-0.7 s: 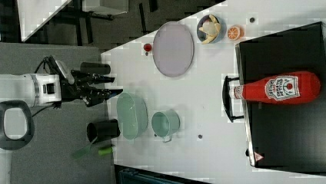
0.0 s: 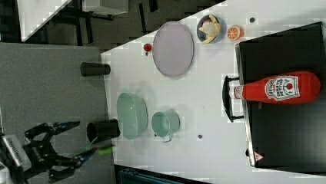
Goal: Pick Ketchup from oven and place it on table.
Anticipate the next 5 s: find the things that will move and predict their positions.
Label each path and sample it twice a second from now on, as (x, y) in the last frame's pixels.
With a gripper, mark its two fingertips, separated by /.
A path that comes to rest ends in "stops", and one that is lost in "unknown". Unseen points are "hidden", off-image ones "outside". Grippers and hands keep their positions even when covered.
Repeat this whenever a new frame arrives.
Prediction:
red plush ketchup bottle: (282, 89) (282, 89) (282, 89) (282, 89) (283, 91) (284, 93) (281, 94) (226, 87) (171, 79) (141, 84) (133, 93)
black robot gripper: (80, 123)/(97, 148) (138, 110)/(151, 140) (196, 98)/(206, 132) (244, 84)/(252, 122) (256, 84)/(261, 117) (267, 83)/(270, 112) (274, 82)/(275, 106) (222, 75)/(228, 98) (171, 68)/(182, 90) (141, 74)/(153, 93) (131, 85)/(143, 100)

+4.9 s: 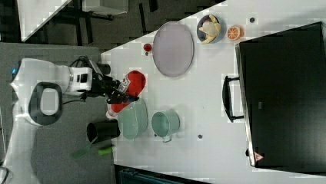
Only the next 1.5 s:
red plush ketchup bottle: (127, 91) (151, 97) (176, 102) (200, 107)
black robot gripper: (125, 84)/(139, 99) (147, 89)/(158, 104) (169, 93)/(177, 109) (190, 97)/(197, 115)

